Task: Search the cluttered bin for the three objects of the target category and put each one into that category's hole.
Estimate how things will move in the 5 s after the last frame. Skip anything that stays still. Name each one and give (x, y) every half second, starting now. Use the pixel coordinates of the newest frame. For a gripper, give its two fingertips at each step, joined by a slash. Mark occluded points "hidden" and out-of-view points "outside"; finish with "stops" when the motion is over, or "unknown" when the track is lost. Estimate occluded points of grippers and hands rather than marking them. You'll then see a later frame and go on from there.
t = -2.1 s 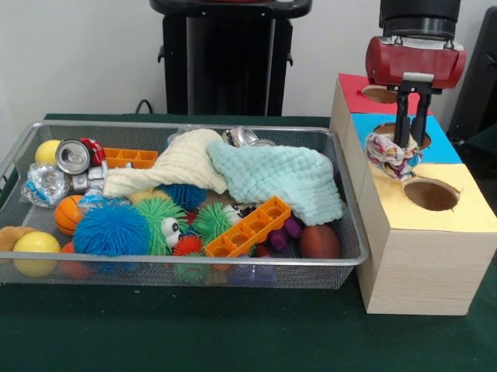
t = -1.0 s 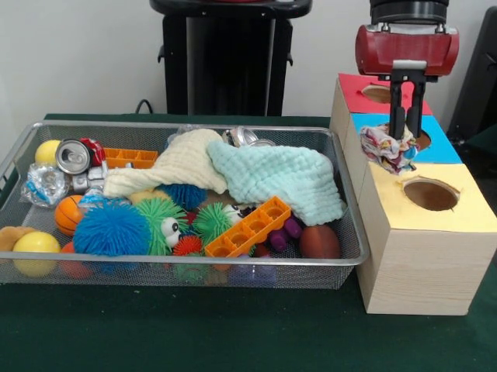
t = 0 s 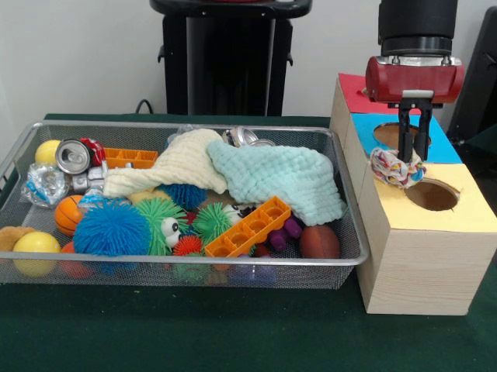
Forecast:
crumpled multicolored cloth: (398, 167) (408, 171) (423, 174) (428, 177) (432, 179) (443, 185) (446, 187) (444, 187) (442, 187) stops
gripper: (409, 159)/(409, 159) (420, 160)/(420, 160) (436, 160)/(436, 160) (440, 166)/(440, 166) (445, 167)/(445, 167) (455, 174)/(455, 174) (457, 177)/(457, 177) (461, 177)/(453, 177) (473, 176)/(440, 177) (461, 169)/(429, 168) (435, 142)/(405, 138)

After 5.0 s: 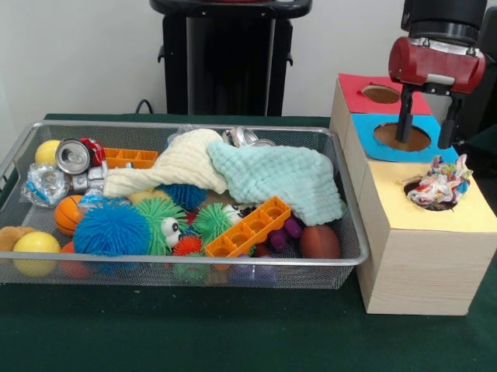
gripper: (435, 142)/(405, 138) (439, 143)/(409, 137) (439, 146)/(407, 139) (419, 147)/(386, 140) (398, 146)/(398, 146) (424, 152)/(424, 152) (435, 155)/(435, 155) (431, 160)/(431, 160) (431, 166)/(431, 166) (446, 171)/(446, 171) (465, 177)/(465, 177)

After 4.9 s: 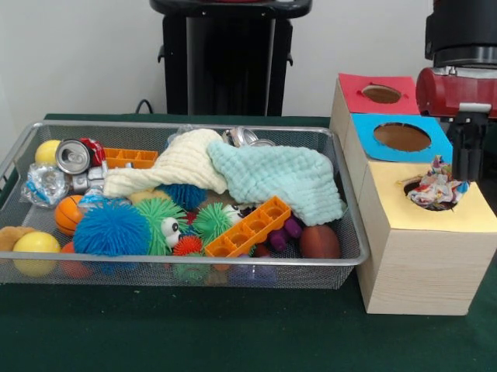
gripper: (464, 177)/(464, 177) (468, 179)/(468, 179) (461, 186)/(461, 186) (460, 188)/(460, 188) (459, 189)/(459, 189) (451, 192)/(451, 192) (452, 197)/(452, 197) (451, 198)/(451, 198) (451, 198)/(451, 198) (449, 196)/(449, 196) (445, 191)/(445, 191)

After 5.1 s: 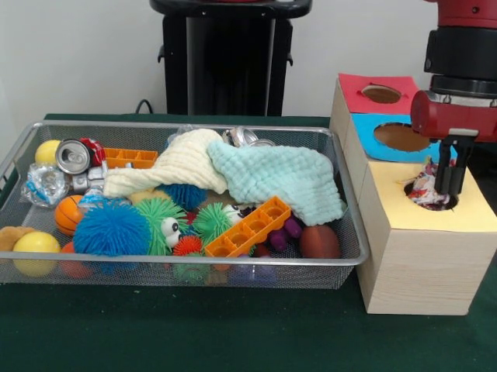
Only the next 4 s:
crumpled multicolored cloth: (431, 186) (430, 186) (430, 187) (422, 201) (422, 208) (423, 210) hidden hidden hidden
gripper: (444, 191)/(444, 191) (443, 192)/(443, 192) (443, 193)/(443, 193) (418, 210)/(418, 210) (412, 216)/(412, 216) (414, 206)/(414, 206) (431, 174)/(431, 174) (457, 141)/(457, 141) (449, 115)/(449, 115)

